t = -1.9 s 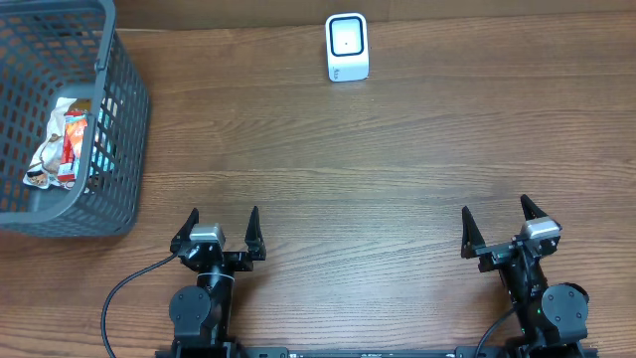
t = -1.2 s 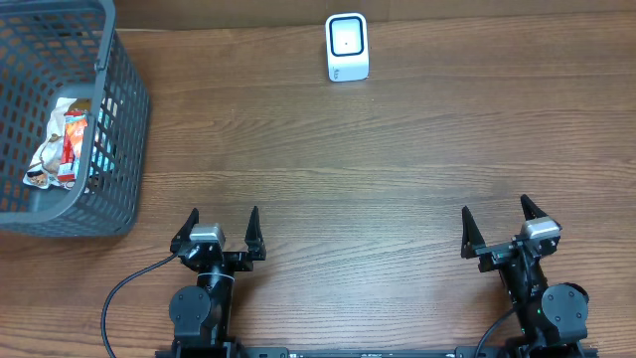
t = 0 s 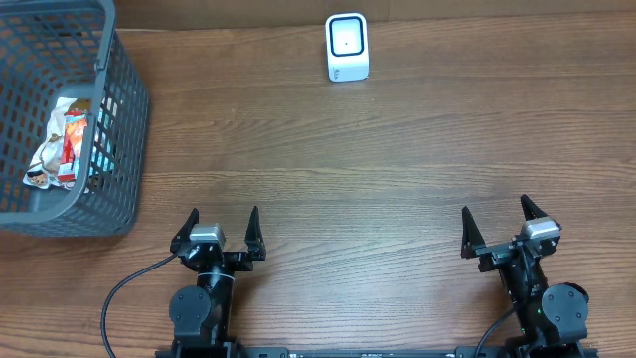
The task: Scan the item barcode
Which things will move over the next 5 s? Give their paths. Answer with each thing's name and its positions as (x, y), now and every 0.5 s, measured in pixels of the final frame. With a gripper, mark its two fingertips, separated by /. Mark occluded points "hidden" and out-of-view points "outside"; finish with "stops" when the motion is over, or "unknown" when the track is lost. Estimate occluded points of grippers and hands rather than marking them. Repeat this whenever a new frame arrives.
robot's left gripper: (200, 210)/(251, 210) (200, 210)/(251, 210) (200, 210)/(251, 210) (200, 210)/(251, 210) (200, 210)/(251, 210) (200, 210)/(251, 210) (200, 210)/(251, 210) (200, 210)/(251, 210) (200, 210)/(251, 210) (199, 211)/(250, 210) (211, 214)/(261, 218)

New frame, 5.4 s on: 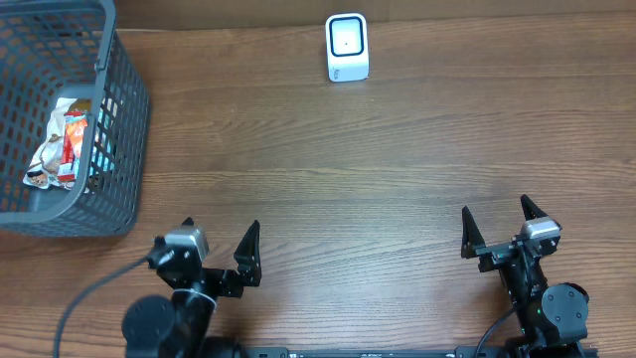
teal and orange snack packet: (89, 142) (89, 142) (89, 142) (89, 142) (89, 142) (89, 142) (89, 142) (89, 142) (76, 131) (30, 96) (93, 75)
robot's left gripper: (195, 219)/(251, 223) (217, 209)/(268, 204) (175, 126)/(230, 112) (13, 100)/(69, 67) (20, 137)/(70, 111) (67, 153)/(108, 132) (83, 162)/(121, 142) (92, 160)/(119, 146) (89, 152)/(108, 143) (4, 96)/(28, 80) (73, 70)/(101, 52)

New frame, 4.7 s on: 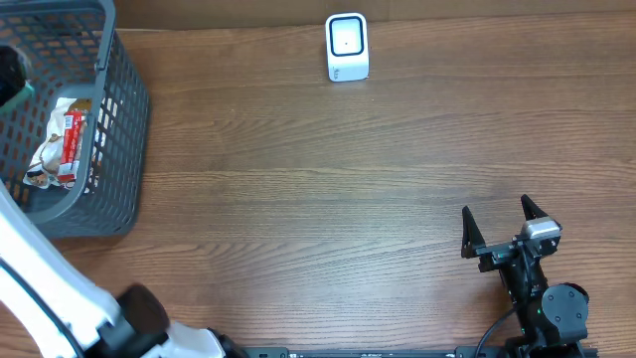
teal and orange snack packet: (5, 80) (152, 73) (303, 124) (321, 145) (339, 167) (350, 176) (354, 176) (356, 174) stops
robot's left gripper: outside/(5, 53) (153, 90)/(183, 79) (294, 136)/(321, 135) (332, 180)/(356, 179) (334, 191)/(356, 189) (339, 192)/(361, 192) (343, 192)/(366, 192) (345, 189)/(367, 189) (347, 185)/(371, 185) (334, 192)/(380, 191) (344, 160)/(394, 162)

